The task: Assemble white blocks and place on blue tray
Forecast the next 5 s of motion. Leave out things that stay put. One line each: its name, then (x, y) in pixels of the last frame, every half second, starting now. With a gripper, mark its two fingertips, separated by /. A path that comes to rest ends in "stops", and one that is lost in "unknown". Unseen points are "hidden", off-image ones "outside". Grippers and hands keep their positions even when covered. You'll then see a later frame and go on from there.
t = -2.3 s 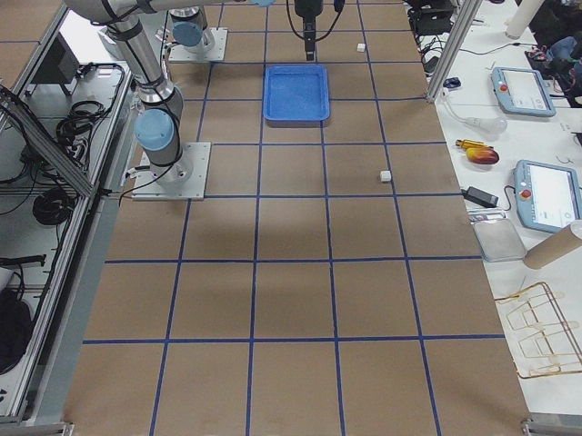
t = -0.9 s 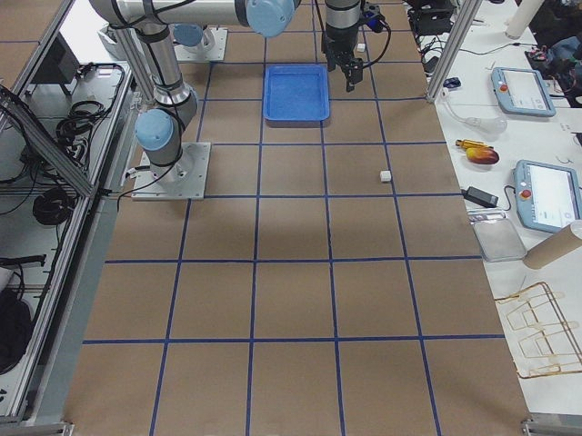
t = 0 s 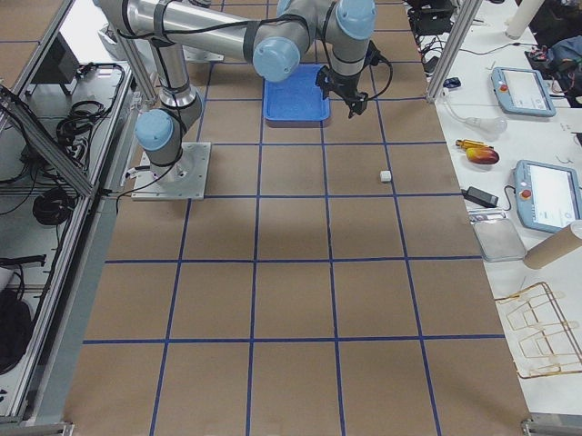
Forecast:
white block: hidden hidden (361, 47) (361, 47) (354, 48) (342, 51) (328, 62) (313, 76) (298, 90) stops
robot's left gripper: (356, 16)/(358, 26) (365, 36)/(364, 47) (364, 44)/(363, 53) (363, 48)/(362, 52) (361, 46)/(360, 50) (345, 48)/(345, 53) (322, 61)/(322, 66) (308, 81)/(309, 86) (299, 88)/(300, 94) (295, 89)/(297, 96) (301, 82)/(303, 91)
robot's right gripper: (326, 100)/(350, 117) (322, 134)/(347, 146) (342, 166)/(368, 173) (365, 177)/(391, 182) (375, 179)/(400, 179) (373, 172)/(397, 174) (370, 172)/(393, 174) (372, 174)/(393, 175) (373, 175)/(394, 177) (376, 175)/(390, 176) (380, 173)/(389, 173)

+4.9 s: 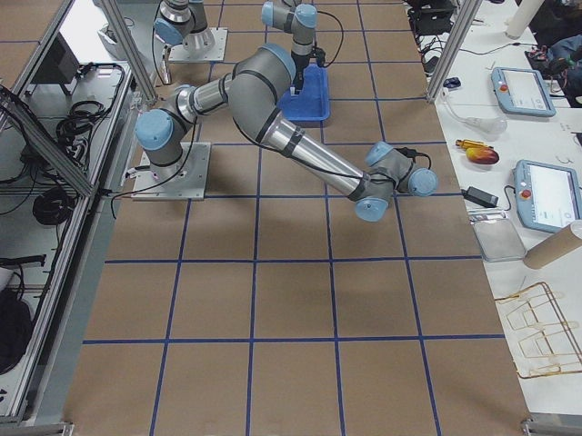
robot's left gripper: (298, 85)/(300, 94) (308, 68)/(312, 77) (302, 70)/(305, 75) (300, 78)/(300, 78) (297, 81)/(297, 81) (297, 83)/(297, 83) stops
robot's right gripper: (379, 174)/(388, 175) (373, 149)/(382, 149) (337, 116)/(345, 117) (303, 102)/(312, 101) (283, 93)/(291, 93) (285, 92)/(293, 92) (290, 94)/(298, 95) stops

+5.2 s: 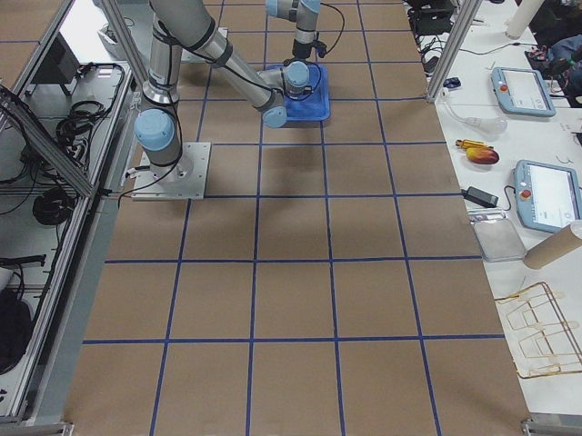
robot's left gripper: (298, 86)/(298, 87) (298, 86)/(298, 86) (298, 86)/(298, 87) (298, 86)/(298, 86) (299, 85)/(299, 85) (298, 86)/(298, 86) (298, 87)/(298, 87) (298, 87)/(298, 87) (300, 86)/(300, 86) (321, 58)/(321, 58) (332, 6)/(332, 8)
robot's right gripper: (290, 94)/(297, 94) (287, 95)/(300, 96) (285, 91)/(305, 93) (285, 81)/(306, 87) (289, 66)/(311, 76) (295, 46)/(317, 60) (296, 32)/(314, 49) (306, 27)/(314, 46) (318, 33)/(322, 51) (317, 43)/(320, 61) (320, 47)/(323, 64)

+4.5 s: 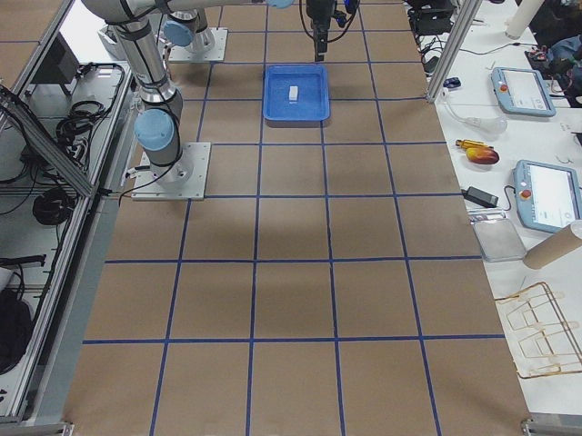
robot's left gripper: (319, 62)/(319, 62) (332, 9)/(332, 12) outside outside stops

